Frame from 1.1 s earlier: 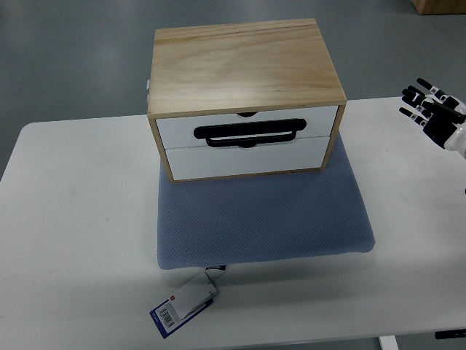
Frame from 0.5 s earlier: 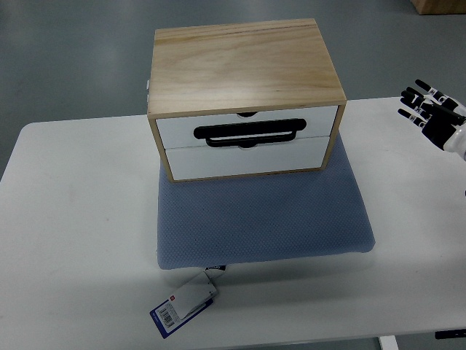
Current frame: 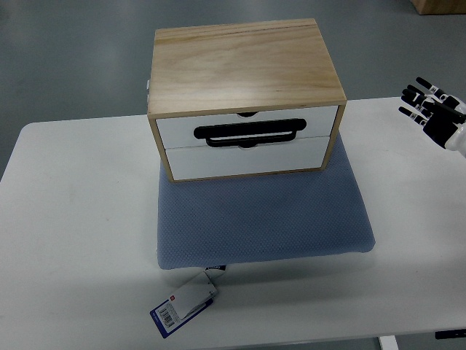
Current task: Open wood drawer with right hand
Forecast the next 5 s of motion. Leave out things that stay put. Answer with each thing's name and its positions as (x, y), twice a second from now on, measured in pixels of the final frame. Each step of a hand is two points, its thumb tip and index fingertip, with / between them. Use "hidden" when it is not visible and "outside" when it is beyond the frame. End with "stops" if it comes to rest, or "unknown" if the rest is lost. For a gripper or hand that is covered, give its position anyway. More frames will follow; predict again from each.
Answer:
black and white robot hand: (424, 104)/(417, 79) (437, 95)/(430, 68) (465, 58)/(463, 28) outside outside outside (281, 68)/(238, 15) (254, 132)/(199, 86) (239, 161)/(191, 118) (247, 168)/(210, 127) (256, 174)/(221, 134)

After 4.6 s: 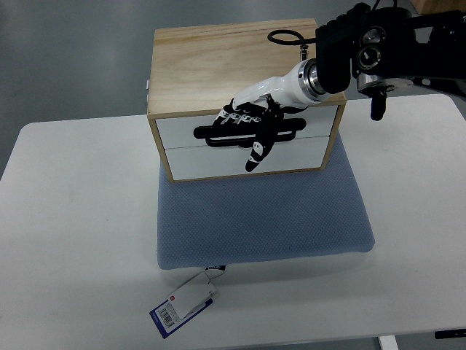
white-front wooden drawer with black handle: (248, 128) (248, 129) (248, 131) (251, 139) (252, 146) stops
black and white robot hand: (248, 170)/(213, 129) (257, 175)/(223, 135) (267, 179)/(232, 142) (278, 192)/(239, 157) (289, 205)/(245, 173) (295, 205)/(248, 175) (297, 201)/(248, 169) (290, 169)/(237, 132) (276, 115)/(219, 68) (293, 18)/(256, 0) outside

